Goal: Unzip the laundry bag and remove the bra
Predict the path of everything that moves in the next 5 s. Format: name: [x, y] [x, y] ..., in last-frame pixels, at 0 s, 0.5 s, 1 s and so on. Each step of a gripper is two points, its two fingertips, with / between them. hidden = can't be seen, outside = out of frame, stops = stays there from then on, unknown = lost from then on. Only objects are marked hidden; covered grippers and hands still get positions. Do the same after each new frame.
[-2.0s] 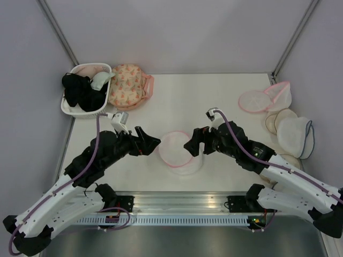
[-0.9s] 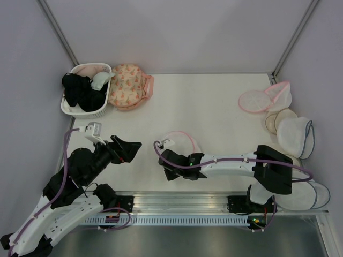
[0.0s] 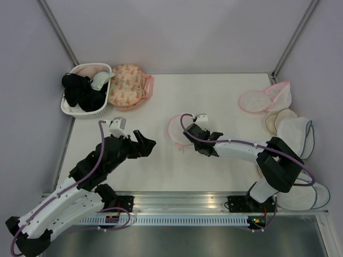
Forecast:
white mesh laundry bag with pink trim: [186, 132] [188, 131] [189, 131] [188, 131] [181, 138] [177, 139] [177, 142] [177, 144] [176, 146] [181, 145] [193, 142]
robot's left gripper: [139, 143]/[155, 141] [158, 139]/[173, 138] [167, 139]/[181, 136] [179, 135]/[179, 135] [174, 141]/[174, 141] [173, 143]/[173, 143] [175, 145]/[175, 145] [175, 146]/[175, 146] [171, 148]/[171, 148] [173, 144]/[173, 144] [170, 135]/[182, 134]
robot's right gripper: [202, 143]/[202, 143] [203, 135]/[217, 134] [201, 154]/[214, 152] [194, 161]/[200, 159] [183, 161]/[188, 160] [177, 162]/[182, 161] [173, 161]/[179, 159] [177, 156]/[177, 156] [193, 158]/[193, 158] [202, 156]/[202, 156] [205, 157]/[205, 157]

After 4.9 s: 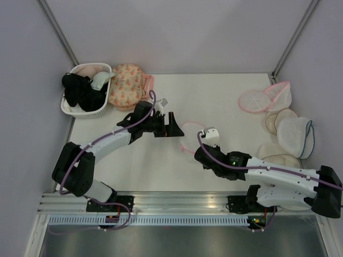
white mesh laundry bag with pink trim: [193, 141] [192, 146] [190, 149] [185, 150] [196, 140] [196, 147] [192, 152] [186, 149] [191, 141] [192, 144] [190, 152]
robot's left gripper: [172, 135]/[183, 134] [170, 155]/[182, 150] [179, 151]/[179, 151] [174, 150]/[174, 150] [181, 129]/[193, 128] [172, 150]/[185, 146] [189, 153]/[189, 153] [179, 147]/[179, 147] [187, 135]/[196, 135] [166, 148]/[180, 144] [182, 151]/[183, 150]
robot's right gripper: [205, 157]/[205, 157] [183, 165]/[183, 165] [179, 167]/[179, 167] [204, 161]/[204, 161] [207, 153]/[207, 153] [186, 162]/[186, 162] [182, 166]/[182, 166] [199, 166]/[199, 166] [208, 155]/[208, 155] [185, 165]/[185, 165] [178, 169]/[178, 169]

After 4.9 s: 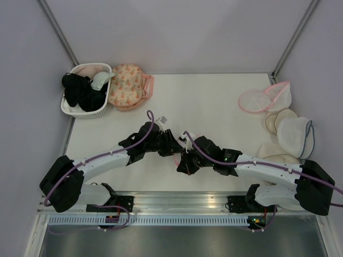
white mesh laundry bag with pink trim: [190, 152] [188, 151] [187, 148] [189, 149] [195, 147] [195, 145] [195, 149] [193, 153] [192, 157] [197, 162] [196, 163]
robot's left gripper: [180, 152]/[184, 150] [179, 148]/[179, 148] [169, 148]/[181, 142] [161, 149]/[175, 143] [182, 149]/[182, 149] [181, 147]/[181, 147] [178, 149]/[178, 149] [172, 153]/[172, 153] [165, 151]/[165, 151] [162, 157]/[162, 157] [163, 157]/[163, 157]
robot's right gripper: [178, 169]/[178, 169] [187, 173]/[187, 173] [209, 161]/[209, 161] [215, 160]/[215, 160] [215, 161]/[215, 161] [204, 151]/[223, 150] [178, 140]/[196, 136] [189, 140]/[207, 135] [218, 156]/[239, 154] [200, 157]/[218, 157] [184, 157]/[196, 156]

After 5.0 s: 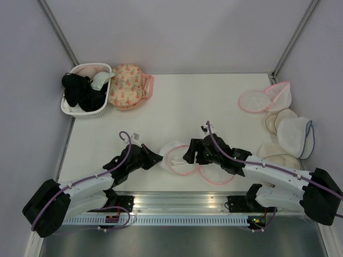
white mesh laundry bag with pink trim: [196, 163] [195, 162] [191, 156] [192, 152] stops
white bra: [181, 159] [179, 159] [180, 157] [181, 156] [182, 162] [179, 160] [179, 162] [177, 140] [138, 89] [107, 48] [91, 47]
robot's left gripper: [163, 157]/[163, 157] [162, 158]/[162, 158] [156, 162]/[166, 152] [156, 151]/[164, 144] [176, 147]/[178, 156] [180, 154]/[173, 169] [182, 150]/[181, 153] [176, 127]/[176, 127] [131, 79]/[131, 79] [90, 33]/[90, 33] [62, 36]/[62, 36]
robot's right gripper: [184, 157]/[196, 157] [187, 165]/[187, 165] [186, 151]/[186, 151] [184, 157]/[184, 157] [181, 160]/[181, 160] [180, 162]/[180, 162] [180, 169]/[180, 169] [180, 166]/[185, 153] [191, 160]/[201, 146] [190, 166]/[201, 153] [188, 169]/[199, 157]

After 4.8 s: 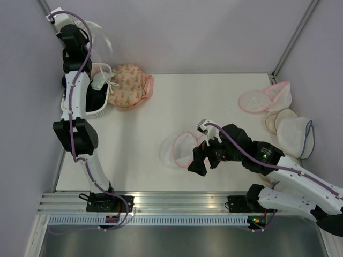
white mesh laundry bag with pink trim: [192, 149] [192, 149] [192, 149] [192, 149] [192, 149] [192, 149] [193, 149] [193, 147] [186, 148] [181, 151] [180, 156]
white bra: [94, 46] [82, 49] [80, 60] [87, 70] [90, 77] stops
robot's left gripper: [74, 33]/[74, 33] [40, 41]/[40, 41] [65, 54]/[65, 54] [82, 81]/[94, 72] [91, 69]/[105, 58] [132, 116]/[145, 113] [130, 131]/[143, 130] [130, 138]/[142, 138] [126, 141]/[139, 139] [122, 143]/[136, 140] [127, 145]/[139, 143]
robot's right gripper: [188, 168]/[199, 155] [185, 169]/[195, 158] [183, 169]/[194, 158] [182, 168]/[193, 158] [195, 149]/[213, 146] [217, 162]/[230, 167] [216, 159]/[219, 161] [223, 148]/[223, 148] [188, 142]/[188, 142] [168, 171]/[178, 154] [163, 157]/[180, 145]

